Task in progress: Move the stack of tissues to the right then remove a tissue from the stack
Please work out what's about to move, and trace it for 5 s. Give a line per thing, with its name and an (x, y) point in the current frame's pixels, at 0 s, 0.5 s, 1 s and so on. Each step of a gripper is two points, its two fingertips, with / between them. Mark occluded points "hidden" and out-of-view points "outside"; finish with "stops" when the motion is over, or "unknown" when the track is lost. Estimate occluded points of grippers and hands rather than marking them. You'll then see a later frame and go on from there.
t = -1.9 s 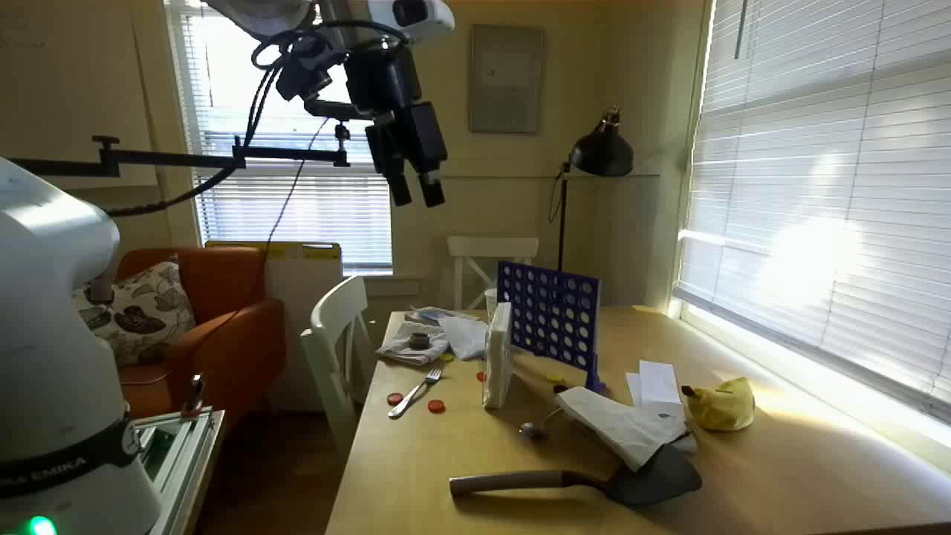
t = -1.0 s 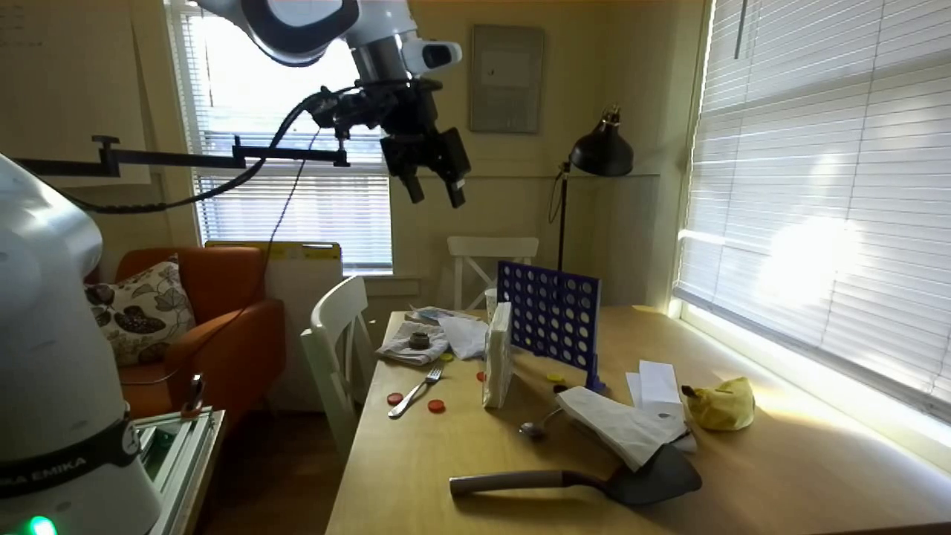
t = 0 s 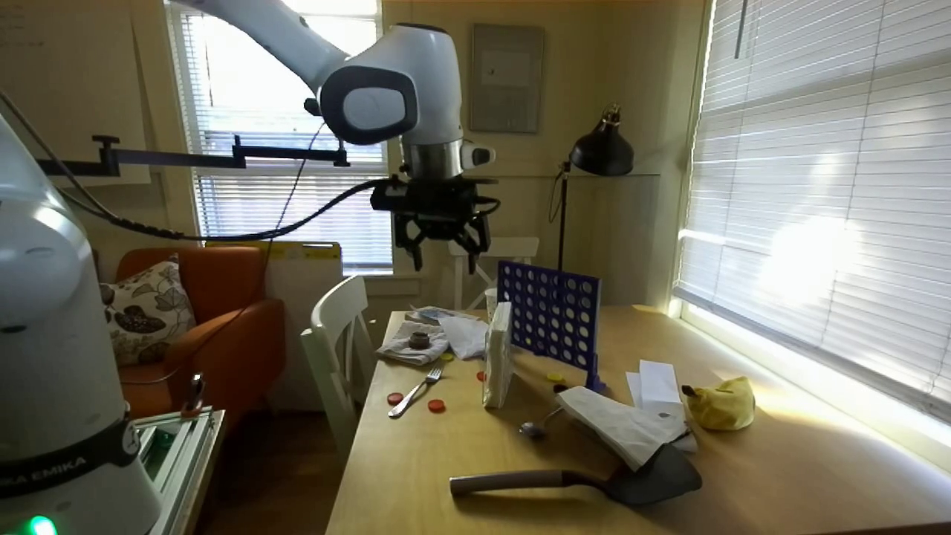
stack of white tissues in holder: (498, 357) (498, 357) (498, 357) (498, 357) (498, 357) (498, 357) (501, 360) (498, 364) (490, 369) (520, 387) (511, 396)
single white tissue: (501, 357) (501, 357) (501, 357) (501, 357) (501, 357) (501, 357) (504, 360) (501, 364) (493, 369) (523, 387) (513, 396)
gripper: (472, 273)/(423, 270) (492, 292)/(445, 297) (508, 320)/(464, 319) (530, 312)/(487, 310) (517, 324)/(476, 319) (520, 327)/(485, 325) (510, 334)/(497, 333) (512, 340)/(502, 339) (505, 342)/(495, 339) (532, 352)/(521, 349) (528, 369)/(519, 364)

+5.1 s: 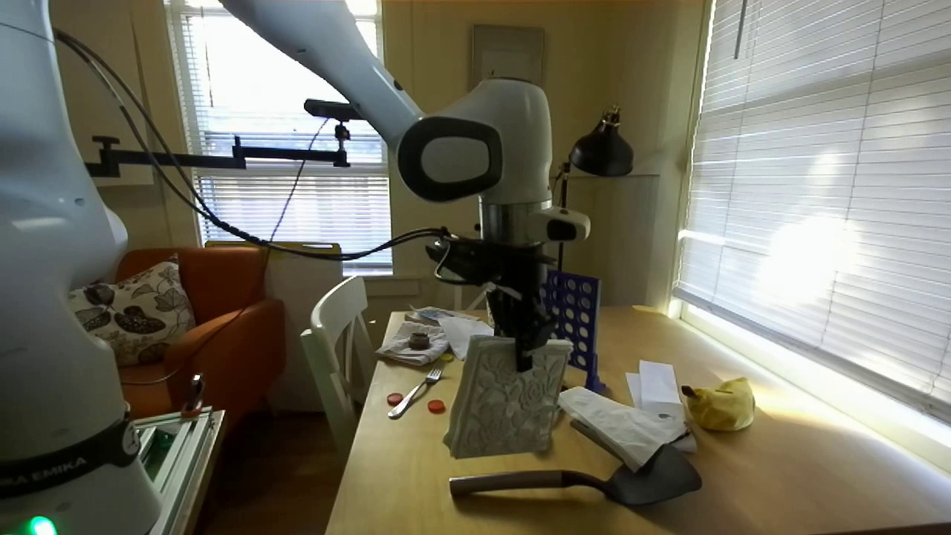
stack of white tissues in holder: (508, 397) (520, 388) (545, 410) (566, 428) stops
single white tissue: (510, 397) (522, 388) (545, 410) (566, 428) stops
gripper: (525, 370)/(518, 364) (531, 367)/(527, 359) (553, 387)/(549, 379) (572, 403)/(569, 396) (574, 401)/(570, 395) (566, 401)/(562, 393) (578, 392)/(566, 370) (575, 358)/(555, 337) (569, 356)/(560, 346) (561, 362)/(555, 354) (565, 415)/(554, 391)

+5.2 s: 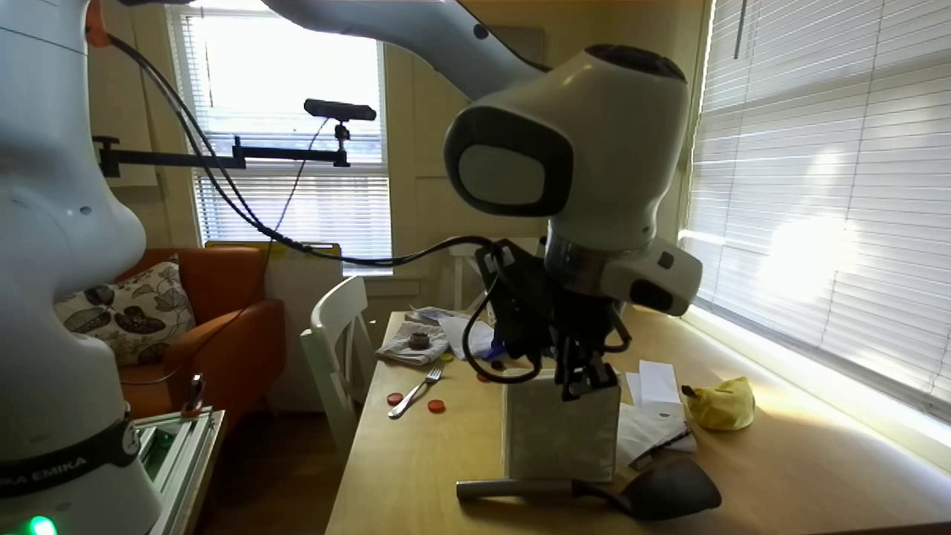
gripper: (569, 402)/(562, 386) (562, 387)/(554, 367) (561, 387)/(555, 371) (568, 390)/(561, 372) (570, 392)/(564, 377) (566, 396)/(561, 381) stops

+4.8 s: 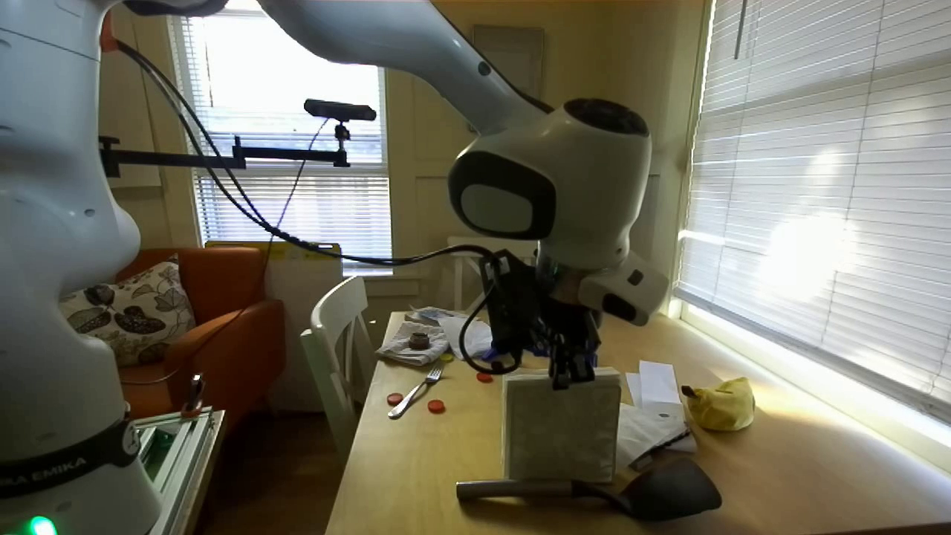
single white tissue: (562, 427) (562, 427) (562, 427) (565, 415) (568, 378) (568, 379) (567, 395) (566, 411) stops
gripper: (560, 390)/(556, 379) (560, 395)/(557, 384) (557, 393)/(556, 391) (562, 382)/(562, 382) (575, 339)/(575, 339) (560, 336)/(554, 323) (554, 359)/(536, 320) (566, 369)/(539, 319) (566, 400)/(543, 354) (560, 429)/(548, 400) (567, 427)/(552, 388)

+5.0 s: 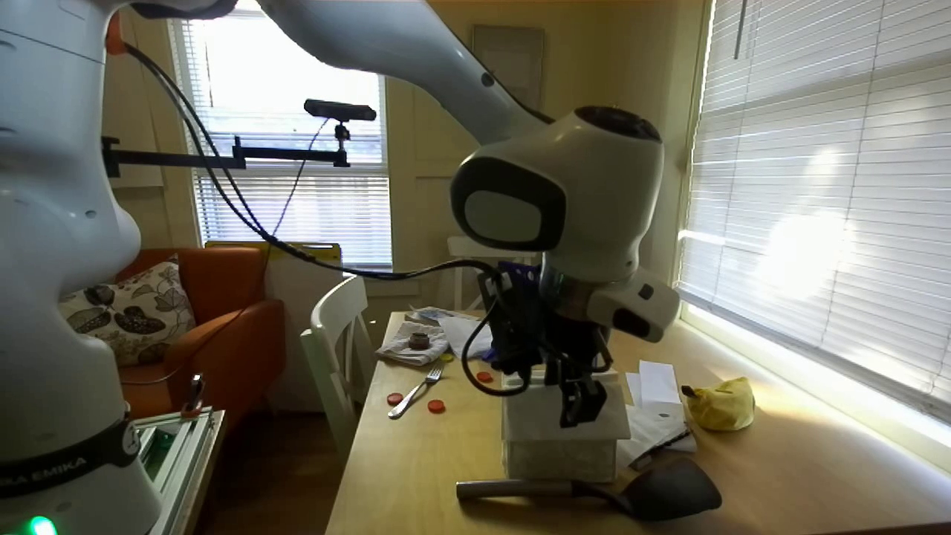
stack of white tissues in holder: (560, 427) (560, 427) (558, 424) (556, 420) (552, 416) (544, 419) stops
single white tissue: (566, 412) (566, 412) (563, 412) (560, 412) (560, 410) (556, 405) (557, 398) (556, 373) (542, 357) (527, 341) (514, 331)
gripper: (567, 427)/(552, 388) (562, 416)/(549, 384) (554, 410)/(543, 383) (549, 403)/(547, 398) (551, 398)/(550, 395) (551, 395)/(549, 390) (554, 383)/(554, 382) (556, 356)/(555, 355) (560, 297)/(560, 296) (509, 278)/(508, 277) (510, 321)/(510, 320)

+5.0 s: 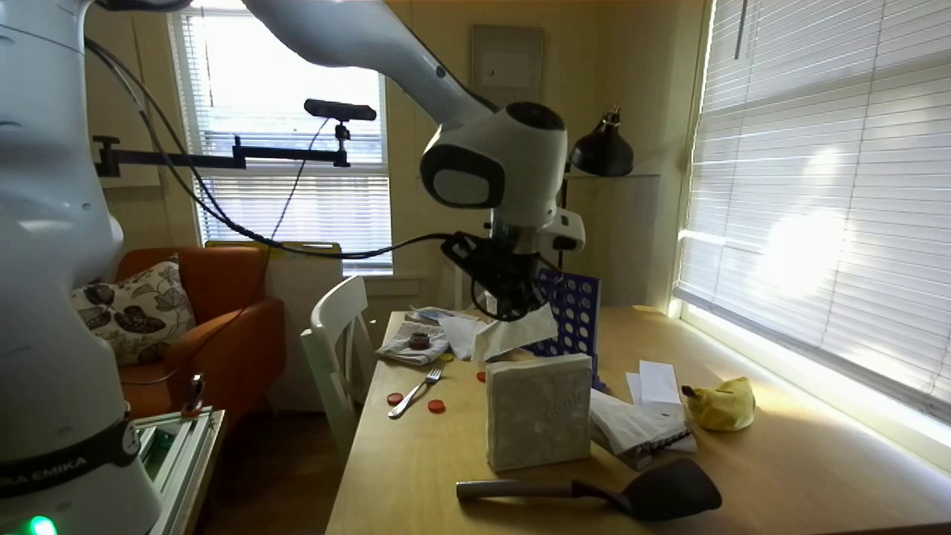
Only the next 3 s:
single white tissue: (514, 331) (505, 371) (530, 379) (580, 361) (624, 349) (630, 374) (637, 398)
gripper: (510, 321)/(510, 320) (499, 361)/(498, 361) (521, 368)/(520, 367) (605, 326)/(604, 325) (614, 338)/(613, 338) (612, 353)/(611, 352) (637, 363)/(630, 361)

